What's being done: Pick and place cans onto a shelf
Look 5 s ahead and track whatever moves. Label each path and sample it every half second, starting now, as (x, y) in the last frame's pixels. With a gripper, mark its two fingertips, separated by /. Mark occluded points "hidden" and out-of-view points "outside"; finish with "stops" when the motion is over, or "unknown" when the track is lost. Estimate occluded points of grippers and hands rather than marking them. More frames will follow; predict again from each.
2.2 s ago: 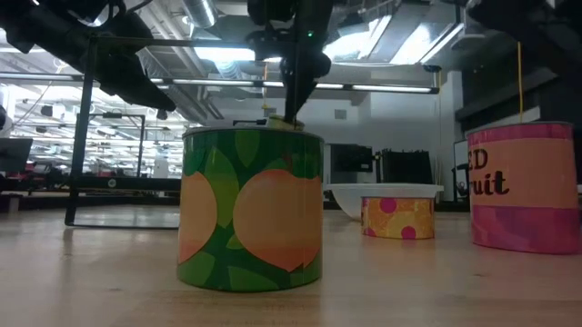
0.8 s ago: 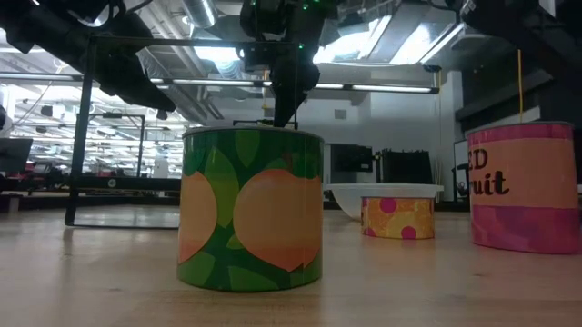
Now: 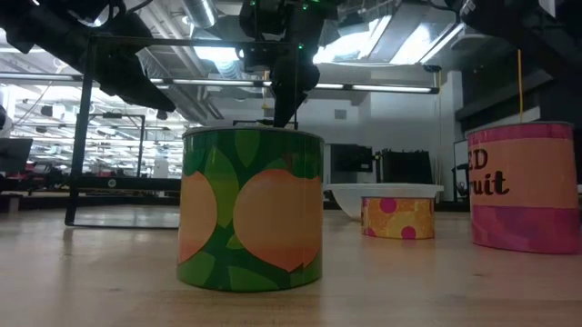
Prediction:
robot's right gripper: (277, 133)/(276, 133) (272, 131)/(272, 131) (273, 131)/(272, 131) (302, 113)/(299, 112) (295, 115)/(289, 115) (286, 111)/(279, 110) (282, 128)/(275, 127) (282, 134)/(276, 133) (276, 133)/(272, 132) (272, 130)/(269, 130) (270, 129)/(268, 129)

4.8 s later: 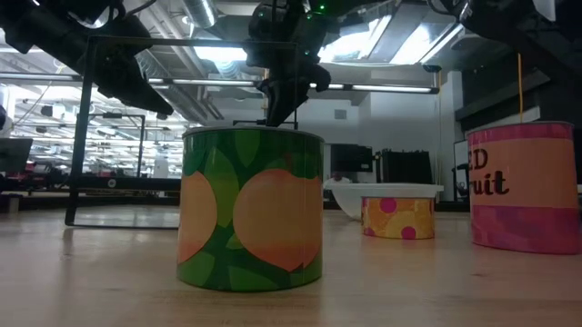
robot's right gripper: (271, 129)/(268, 130) (269, 131)/(267, 132) (261, 131)/(260, 132) (257, 130)/(257, 131) (257, 130)/(256, 131) (260, 106)/(260, 107) (279, 73)/(279, 75) (324, 59)/(323, 61) (371, 86)/(371, 88) (400, 108)/(399, 110) (415, 146)/(414, 149)

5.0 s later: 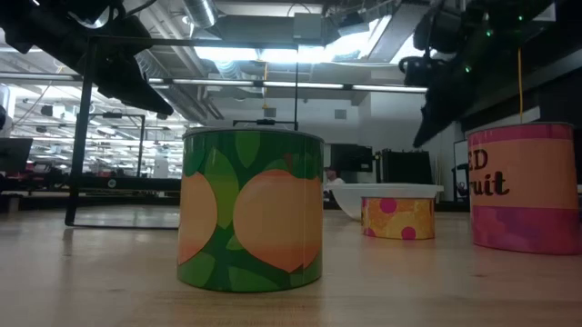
orange and green vegetable can: hidden hidden hidden hidden hidden hidden hidden (399, 188) (385, 154) (353, 112) (304, 108)
robot's left gripper: (172, 111)/(170, 110) (172, 111)/(170, 110) (172, 111)/(170, 110) (172, 111)/(170, 110) (172, 111)/(170, 110) (172, 111)/(170, 110) (174, 109)/(172, 107) (177, 103)/(176, 102) stops
robot's right gripper: (415, 146)/(414, 149) (424, 176)/(405, 163) (425, 199)/(407, 187) (421, 201)/(408, 193) (421, 202)/(409, 193) (420, 201)/(413, 194) (412, 193)/(410, 191) (409, 191)/(409, 190) (397, 160)/(397, 160) (355, 86)/(355, 86) (308, 87)/(308, 88)

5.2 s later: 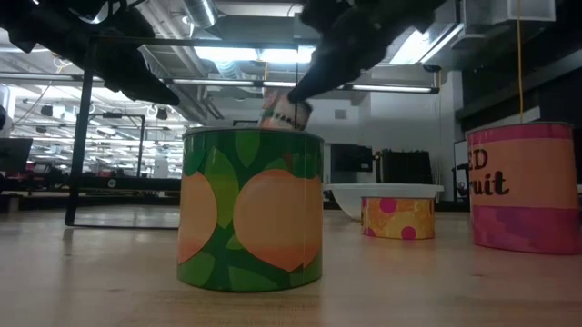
robot's right gripper: (289, 101)/(289, 101) (253, 135)/(252, 135) (254, 140)/(254, 140) (254, 140)/(254, 140) (255, 140)/(255, 140) (255, 140)/(255, 140) (253, 141)/(253, 141) (247, 135)/(247, 136) (249, 139)/(249, 140) stops

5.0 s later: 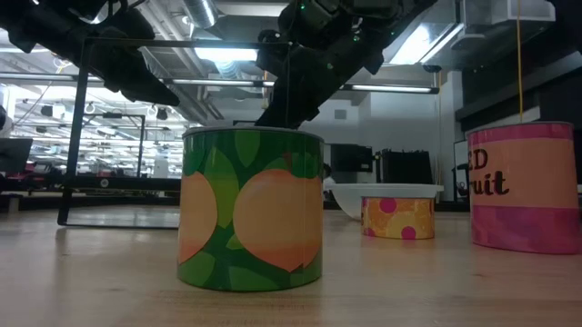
robot's left gripper: (178, 102)/(177, 100) (178, 102)/(177, 100) (178, 102)/(177, 100) (178, 102)/(177, 100) (178, 102)/(177, 100) (191, 76)/(191, 73) (239, 52)/(238, 47) (268, 92)/(267, 88) (256, 122)/(253, 119) (245, 133)/(242, 133) (246, 134)/(241, 133)
robot's right gripper: (248, 140)/(248, 141) (250, 144)/(250, 144) (251, 143)/(249, 146) (259, 124)/(255, 128) (335, 82)/(323, 92) (417, 110)/(400, 121) (419, 116)/(403, 125) stops

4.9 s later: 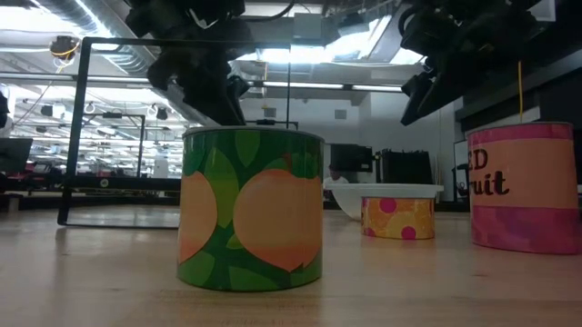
orange and green vegetable can: hidden hidden hidden hidden (182, 147) (180, 159) (183, 161) stops
robot's left gripper: (246, 134)/(241, 133) (249, 155)/(244, 156) (243, 152)/(243, 152) (209, 126)/(208, 126) (182, 138)/(181, 138) (184, 143)/(181, 143) (185, 144)/(181, 144) (186, 144)/(181, 144) (188, 127)/(184, 127) (169, 81)/(166, 79) (164, 71)/(160, 70)
robot's right gripper: (420, 116)/(403, 125) (419, 116)/(402, 125) (419, 116)/(402, 125) (419, 116)/(402, 125) (418, 115)/(401, 124) (418, 115)/(401, 124) (418, 115)/(401, 124) (418, 115)/(401, 124) (417, 114)/(401, 124) (419, 100)/(414, 123) (476, 96)/(482, 129)

